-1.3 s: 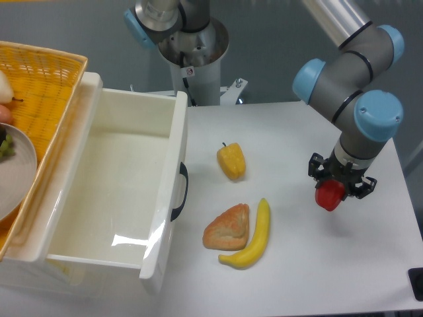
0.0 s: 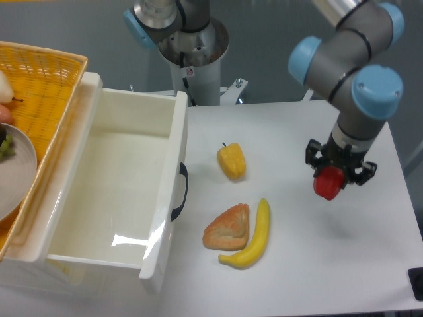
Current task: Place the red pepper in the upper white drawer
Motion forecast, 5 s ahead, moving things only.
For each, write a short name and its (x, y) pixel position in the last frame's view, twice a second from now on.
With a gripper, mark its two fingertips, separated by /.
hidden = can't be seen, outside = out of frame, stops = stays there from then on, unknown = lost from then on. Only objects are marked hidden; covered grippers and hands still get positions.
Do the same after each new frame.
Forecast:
red bell pepper: (329, 183) (301, 166) (263, 149) (203, 139) (153, 143) (136, 149) (131, 159) (126, 169) (124, 178) (124, 187) (128, 194)
gripper: (334, 182)/(324, 178) (304, 164)/(294, 161) (270, 150)/(258, 147) (202, 143)/(191, 138) (156, 148)/(146, 142) (141, 153)/(131, 147) (134, 165)/(125, 158) (131, 174)/(122, 167) (129, 180)/(120, 172) (131, 189)/(122, 181) (134, 197)/(115, 179)

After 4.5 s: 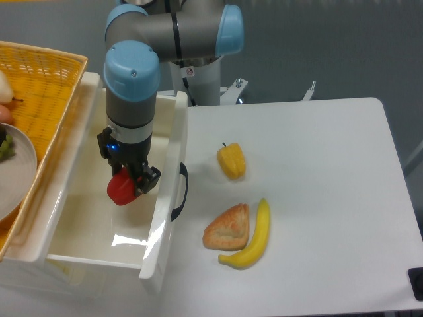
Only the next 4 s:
red bell pepper: (124, 187) (128, 194) (132, 201) stops
gripper: (131, 189)/(122, 181) (134, 197)/(115, 179) (135, 199)/(111, 178) (133, 197)/(109, 174) (133, 184)/(107, 162) (156, 171)/(120, 148) (230, 167)/(187, 151) (298, 167)/(257, 153) (334, 176)/(298, 158)

